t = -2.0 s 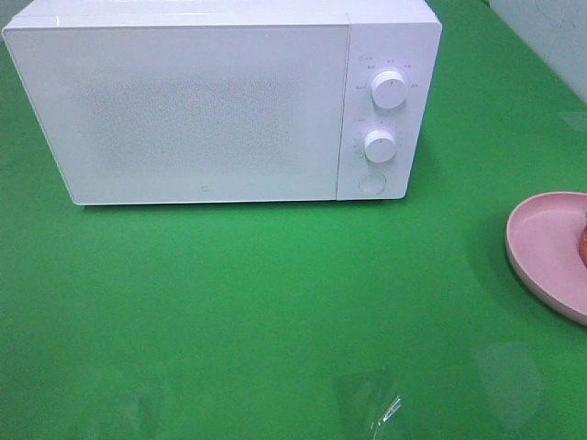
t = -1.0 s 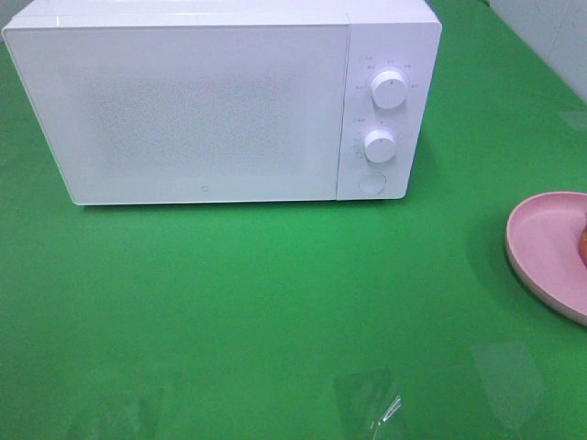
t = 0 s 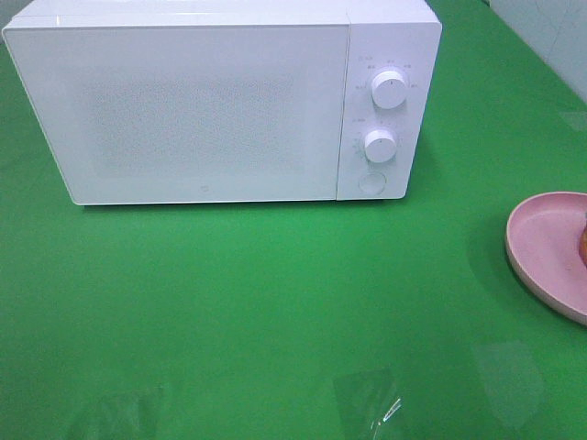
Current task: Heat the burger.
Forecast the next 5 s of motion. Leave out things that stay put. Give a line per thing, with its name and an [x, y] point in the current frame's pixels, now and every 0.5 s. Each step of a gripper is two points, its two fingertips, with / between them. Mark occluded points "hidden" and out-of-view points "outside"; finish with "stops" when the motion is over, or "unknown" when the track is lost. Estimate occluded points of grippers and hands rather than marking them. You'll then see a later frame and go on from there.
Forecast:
black robot gripper: outside outside [530, 42]/[537, 40] [480, 54]/[488, 52] [449, 92]/[457, 90] [411, 139]/[420, 138] [404, 157]/[411, 154] [415, 172]/[418, 165] [401, 198]/[402, 191] [391, 200]/[391, 193] [392, 197]/[392, 190]

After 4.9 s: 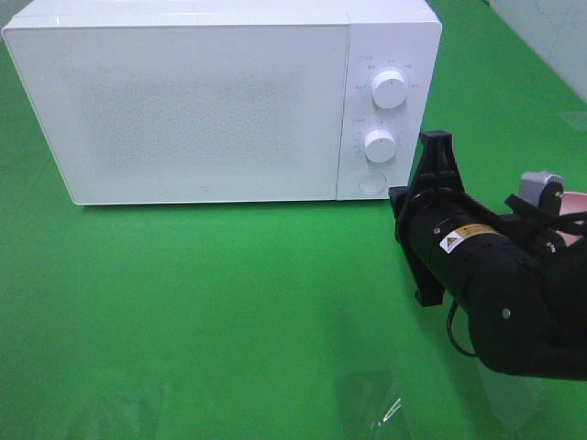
white microwave door: [186, 115] [186, 115] [186, 115] [186, 115] [186, 115] [186, 115] [186, 115] [167, 160] [133, 185] [112, 200] [112, 200]
black robot gripper: [393, 198]/[393, 191] [386, 193]/[386, 185] [378, 187]/[378, 180] [373, 184]/[373, 177] [372, 183]/[372, 176] [371, 183]/[371, 176] [368, 183]/[368, 176] [365, 184]/[365, 178] [366, 184]/[366, 177] [374, 189]/[375, 182] [392, 204]/[395, 198]

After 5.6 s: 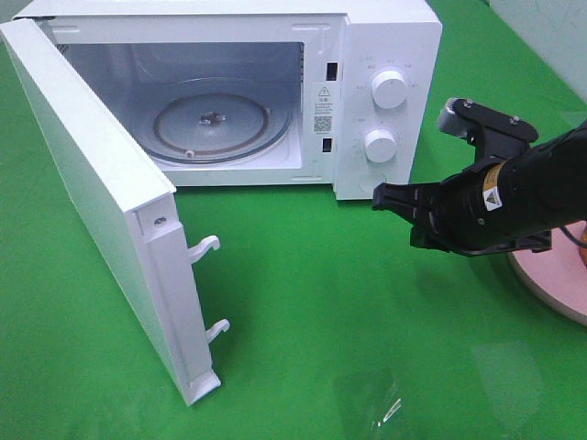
black robot gripper: [413, 222]/[419, 216] [466, 226]/[475, 222] [489, 213]/[500, 208] [494, 199]/[517, 191] [502, 192]/[543, 181] [502, 209]/[568, 194] [497, 241]/[577, 225] [493, 269]/[566, 257] [487, 285]/[552, 273] [500, 286]/[534, 277] [518, 282]/[530, 275]

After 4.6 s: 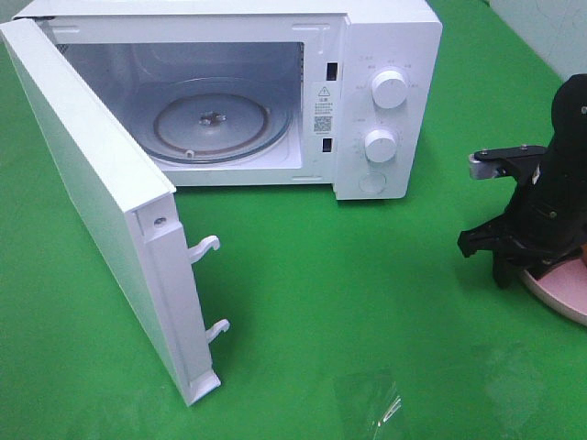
pink plate: [585, 258] [585, 259] [585, 260] [585, 264] [585, 270] [585, 276] [585, 276] [582, 272] [568, 253] [550, 234] [524, 216]
burger: [585, 232] [585, 232] [585, 232] hidden hidden hidden hidden hidden hidden hidden [543, 176]
black robot gripper: [504, 286]/[530, 277] [519, 282]/[530, 275] [528, 282]/[539, 275] [542, 287]/[552, 280] [552, 302]/[560, 294] [562, 317]/[569, 309] [559, 325]/[565, 316] [547, 329]/[552, 319] [542, 316]/[545, 305] [534, 297]/[536, 286] [519, 280]/[521, 269]

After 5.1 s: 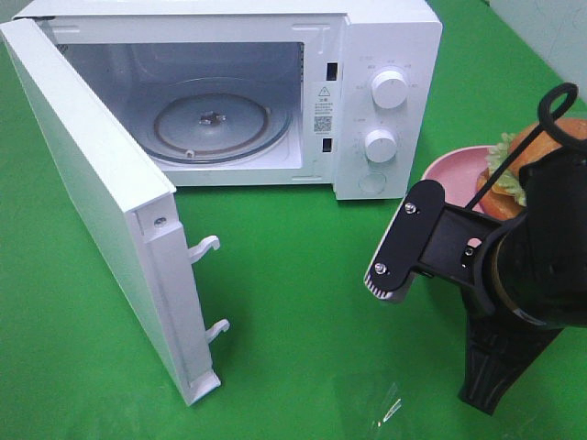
pink plate: [519, 213] [470, 192] [416, 196] [386, 205] [344, 223] [325, 223] [313, 216] [298, 205] [283, 195] [266, 172] [241, 165]
burger: [543, 176] [489, 152] [419, 149] [374, 152] [326, 170] [309, 171] [298, 164] [284, 154] [270, 143] [252, 123] [226, 121]
black robot gripper: [516, 277]/[518, 266] [486, 255]/[486, 244] [451, 255]/[451, 244] [433, 260]/[432, 249] [403, 270]/[401, 259] [389, 265]/[387, 254] [378, 255]/[375, 244] [363, 243]/[360, 232] [348, 230]/[345, 219] [325, 206]/[323, 195] [293, 199]/[291, 189]

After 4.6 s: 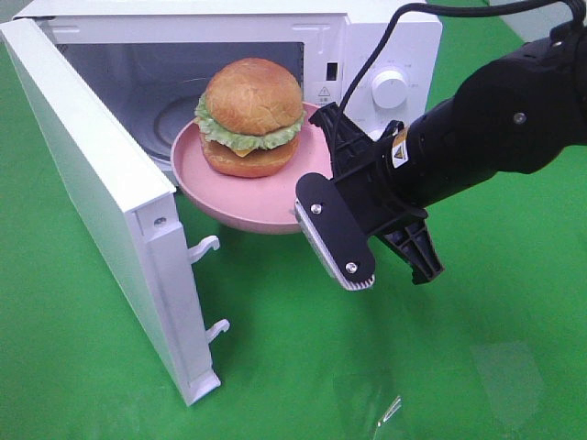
pink plate: [265, 167] [235, 165] [216, 148] [209, 143] [204, 135] [204, 115] [214, 111] [220, 115] [219, 120] stops
burger: [249, 118] [220, 122] [197, 105] [191, 103] [187, 96] [195, 79] [207, 77] [215, 80] stops
black robot gripper: [322, 202]/[319, 191] [286, 199]/[283, 189] [262, 179]/[260, 169] [249, 173]/[246, 164] [235, 163]/[233, 155] [223, 144]/[222, 136] [228, 139]/[227, 131] [232, 141]/[231, 132] [235, 149]/[232, 130] [240, 157]/[236, 124] [270, 176]/[258, 115]

